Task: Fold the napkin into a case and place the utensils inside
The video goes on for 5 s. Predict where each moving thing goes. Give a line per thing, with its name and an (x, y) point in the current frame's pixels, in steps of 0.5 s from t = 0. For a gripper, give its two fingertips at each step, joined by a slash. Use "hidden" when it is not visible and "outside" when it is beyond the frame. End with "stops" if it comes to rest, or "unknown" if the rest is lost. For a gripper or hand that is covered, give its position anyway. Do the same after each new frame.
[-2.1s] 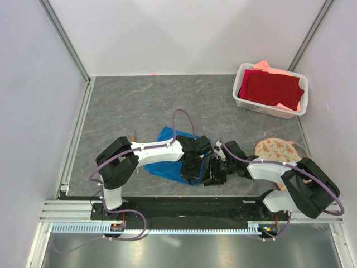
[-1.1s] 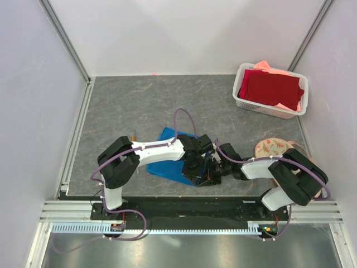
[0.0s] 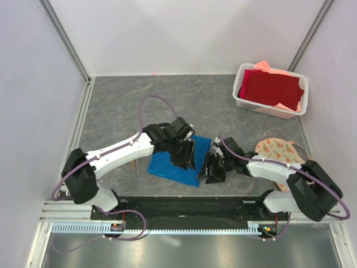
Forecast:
blue napkin: (180, 157) (180, 157) (188, 152) (192, 148) stops
robot's left gripper: (187, 168)/(195, 168) (166, 156)/(173, 154) (163, 159)/(170, 156) (166, 151)/(171, 149) (170, 132)/(170, 131) (169, 131)/(169, 131) (168, 130)/(170, 129) (161, 143)/(164, 141) (154, 168)/(158, 165) (148, 170)/(152, 166) (143, 171)/(147, 167)
robot's right gripper: (197, 178)/(206, 182) (200, 182)/(202, 183) (216, 169)/(216, 169) (218, 147)/(229, 148) (206, 121)/(215, 123) (208, 124)/(213, 125) (209, 122)/(216, 123) (206, 121)/(219, 121) (182, 150)/(190, 148) (168, 175)/(175, 171) (169, 173)/(176, 169)

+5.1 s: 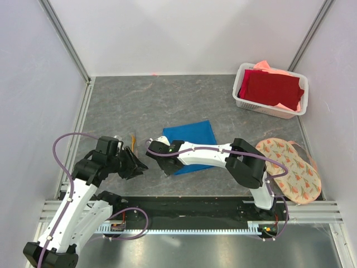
blue napkin: (192, 148) (192, 148) (192, 148) (193, 147) (190, 149) (190, 150) (190, 151) (190, 151) (187, 153) (177, 157) (180, 158)
robot's left gripper: (142, 172)/(147, 168) (143, 172)/(147, 168) (143, 171)/(148, 167) (147, 167)/(155, 160) (153, 154)/(164, 143) (155, 147)/(166, 137) (159, 144)/(166, 137) (162, 141)/(164, 139) (158, 140)/(158, 140) (147, 142)/(147, 142) (157, 138)/(157, 138)
robot's right gripper: (169, 173)/(176, 169) (171, 172)/(175, 170) (174, 170)/(174, 170) (177, 167)/(177, 167) (174, 167)/(174, 167) (175, 163)/(175, 163) (177, 161)/(177, 161) (176, 160)/(176, 160) (178, 168)/(178, 168) (165, 177)/(165, 177) (175, 176)/(175, 176)

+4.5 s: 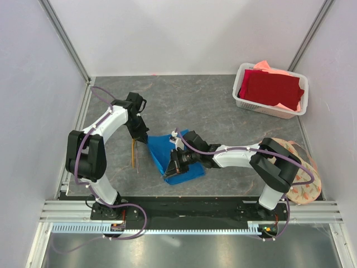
blue napkin: (177, 157) (180, 158) (182, 159) (180, 160) (181, 160) (185, 161) (188, 161) (193, 161) stops
robot's left gripper: (147, 142)/(147, 142) (157, 138)/(157, 138) (155, 138)/(158, 137) (147, 138)/(159, 134) (157, 163)/(163, 160) (155, 168)/(164, 163) (156, 158)/(163, 153) (157, 152)/(165, 146) (157, 153)/(164, 148) (156, 156)/(163, 150) (154, 153)/(161, 148)
robot's right gripper: (165, 177)/(165, 177) (175, 176)/(175, 176) (170, 174)/(170, 174) (178, 166)/(186, 167) (203, 171)/(206, 171) (216, 171)/(220, 171) (203, 155)/(207, 155) (208, 161)/(209, 161) (205, 158)/(216, 154) (178, 180)/(185, 175) (176, 187)/(185, 180)

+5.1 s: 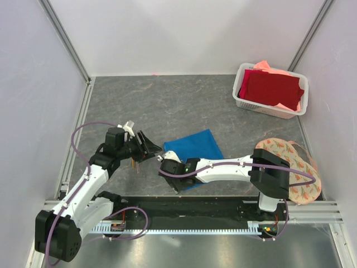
blue napkin: (195, 160) (193, 162) (192, 162) (191, 163) (191, 163) (190, 164) (183, 164) (180, 164) (186, 166) (192, 167) (196, 167)
robot's left gripper: (154, 154)/(161, 149) (152, 154)/(159, 148) (153, 159)/(162, 151) (157, 161)/(165, 152) (162, 160)/(169, 152) (165, 149)/(165, 149) (154, 145)/(154, 145) (155, 142)/(155, 142) (164, 142)/(164, 142) (174, 142)/(174, 142) (174, 144)/(174, 144)
robot's right gripper: (177, 188)/(186, 181) (179, 188)/(180, 187) (177, 185)/(177, 185) (175, 178)/(175, 178) (179, 177)/(179, 177) (180, 183)/(180, 183) (168, 186)/(168, 186) (165, 185)/(165, 185) (180, 184)/(180, 184) (187, 186)/(187, 186) (189, 189)/(195, 190)

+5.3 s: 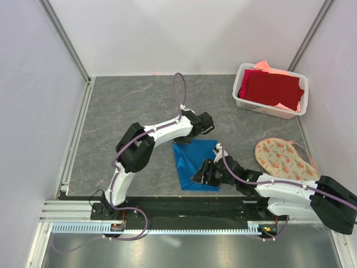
robot's left gripper: (175, 142)/(175, 142) (176, 142)/(176, 142) (176, 143)/(176, 143) (178, 145)/(178, 145) (187, 144)/(187, 144) (189, 144)/(189, 144) (190, 145)/(190, 145) (194, 147)/(194, 147) stops
robot's right gripper: (191, 179)/(199, 180) (198, 157)/(200, 158) (189, 148)/(189, 148) (185, 145)/(185, 145) (184, 145)/(184, 145) (188, 146)/(188, 146) (196, 151)/(196, 151) (192, 147)/(192, 147) (195, 148)/(197, 148) (204, 162)/(209, 163) (190, 180)/(194, 181)

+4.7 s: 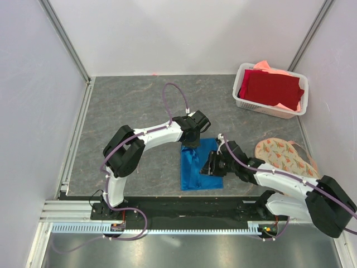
blue napkin: (201, 164) (201, 164) (201, 164) (201, 164) (202, 164) (201, 162) (200, 160) (201, 158) (202, 156) (202, 153) (202, 151)
robot's left gripper: (194, 148)/(194, 148) (195, 148)/(195, 148) (194, 148)/(194, 148) (195, 148)/(195, 148) (196, 148)/(196, 148) (194, 146)/(194, 146) (192, 143)/(201, 143) (195, 141)/(198, 141) (192, 140)/(192, 140) (193, 135)/(193, 135) (194, 134)/(194, 134)
robot's right gripper: (200, 172)/(205, 173) (187, 184)/(192, 184) (186, 186)/(189, 187) (186, 187)/(186, 187) (199, 188)/(199, 188) (201, 187)/(201, 187) (204, 185)/(204, 185) (206, 180)/(206, 180) (208, 179)/(208, 179) (209, 178)/(209, 178) (212, 172)/(212, 172)

